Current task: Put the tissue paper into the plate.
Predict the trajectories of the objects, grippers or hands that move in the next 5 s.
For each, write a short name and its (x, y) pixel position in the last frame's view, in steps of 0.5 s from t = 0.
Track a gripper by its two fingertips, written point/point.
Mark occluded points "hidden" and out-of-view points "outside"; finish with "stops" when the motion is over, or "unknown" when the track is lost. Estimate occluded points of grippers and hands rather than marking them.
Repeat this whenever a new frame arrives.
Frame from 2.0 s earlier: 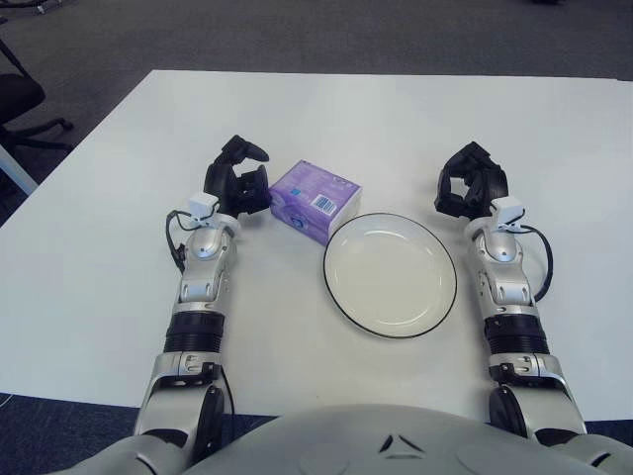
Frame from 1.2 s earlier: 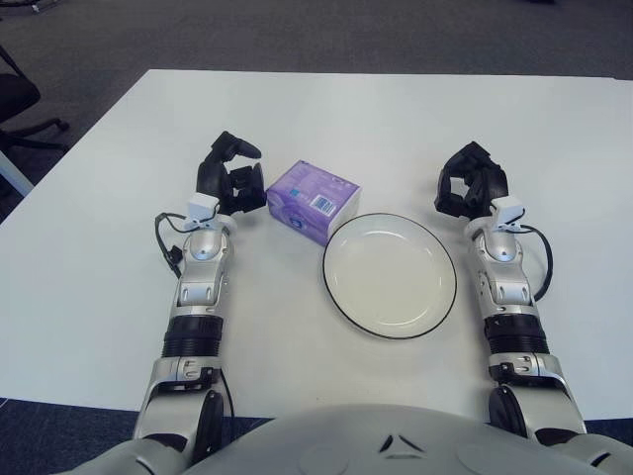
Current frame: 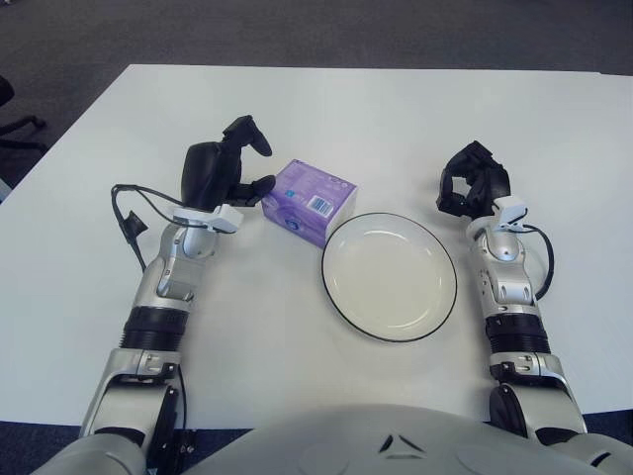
left gripper: (274, 177)/(271, 154) (286, 173)/(283, 141) (293, 168)/(303, 117) (304, 191)/(335, 121) (305, 214)/(348, 136) (304, 236)/(355, 154) (305, 241)/(357, 164) (306, 239)/(354, 166) (309, 235)/(354, 165) (311, 231)/(353, 167) (312, 227)/(351, 171)

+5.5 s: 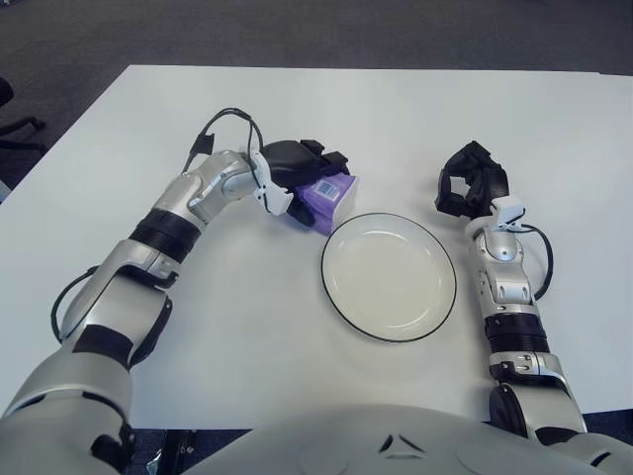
purple tissue pack: (318, 193) (320, 177) (323, 162) (330, 153) (353, 171) (373, 213) (392, 244) (398, 254) (400, 254) (405, 273) (394, 268)
left gripper: (314, 224)/(349, 175) (315, 211)/(352, 157) (317, 198)/(355, 138) (322, 192)/(364, 128) (338, 213)/(392, 149) (349, 250)/(415, 198) (362, 278)/(437, 235) (371, 287)/(443, 243) (375, 287)/(444, 236) (377, 283)/(450, 228) (375, 277)/(452, 227)
right gripper: (442, 171)/(447, 169) (443, 171)/(447, 169) (444, 171)/(448, 169) (444, 171)/(448, 169) (444, 171)/(448, 170) (444, 173)/(449, 174) (442, 170)/(448, 172) (440, 168)/(445, 169) (441, 170)/(446, 171) (438, 175)/(442, 175) (428, 182)/(435, 182)

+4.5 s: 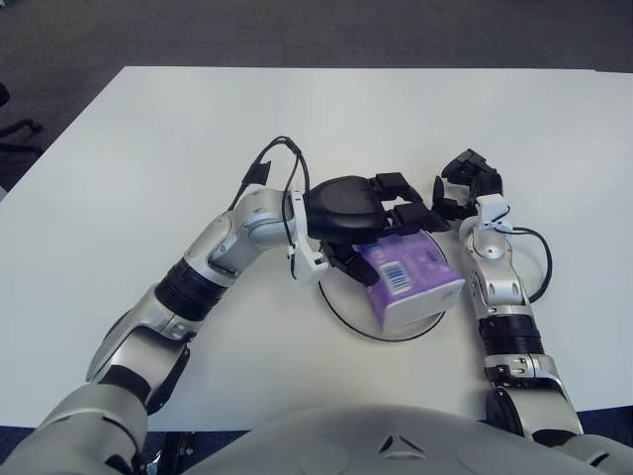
purple tissue pack: (405, 273) (394, 268) (390, 266) (392, 266) (392, 266) (392, 266) (392, 266) (395, 266) stops
left gripper: (377, 283)/(450, 228) (375, 277)/(452, 227) (368, 272)/(448, 212) (333, 232)/(397, 162) (310, 204)/(357, 136) (280, 174)/(319, 110) (263, 165)/(284, 132) (242, 152)/(247, 138) (238, 154)/(244, 143) (236, 154)/(245, 144) (238, 156)/(248, 148)

